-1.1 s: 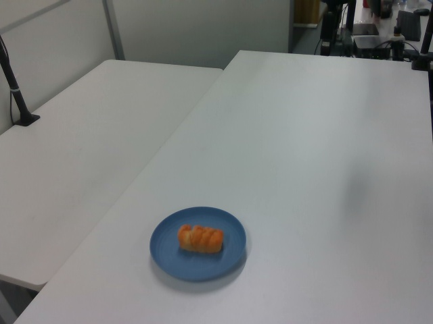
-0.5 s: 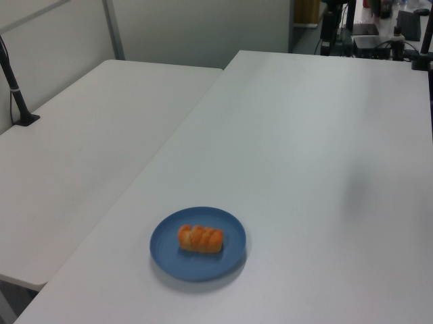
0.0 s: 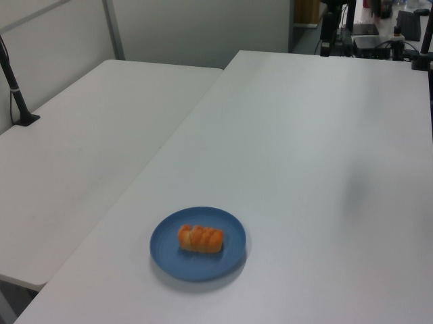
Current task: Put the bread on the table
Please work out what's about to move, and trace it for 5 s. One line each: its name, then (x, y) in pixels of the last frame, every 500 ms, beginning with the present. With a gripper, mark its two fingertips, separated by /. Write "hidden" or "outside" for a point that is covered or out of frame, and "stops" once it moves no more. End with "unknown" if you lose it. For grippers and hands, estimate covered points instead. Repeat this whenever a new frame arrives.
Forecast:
orange bread roll: (201, 239) (201, 239) (201, 239) (201, 239) (201, 239) (201, 239) (201, 239) (200, 239) (197, 214) (214, 153) (254, 103)
gripper: (330, 45)/(324, 57) (324, 66)/(321, 80) (293, 92)/(289, 108) (249, 128)/(241, 145) (216, 176)/(204, 196) (204, 212)/(192, 235) (203, 218)/(191, 242) (201, 228)/(193, 244) (196, 210)/(190, 219) (212, 146)/(205, 152) (257, 96)/(253, 101)

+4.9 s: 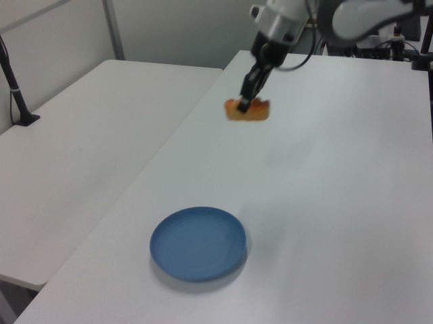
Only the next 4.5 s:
orange bread roll: (247, 110) (276, 79) (284, 70) (275, 73) (273, 79) (274, 87) stops
gripper: (247, 105)/(242, 109) (275, 75)/(272, 79) (284, 66)/(281, 70) (274, 69)/(272, 73) (272, 77)/(269, 81) (275, 83)/(272, 88) (278, 82)/(273, 91) (279, 60)/(271, 71) (303, 41)/(293, 48) (337, 31)/(323, 38)

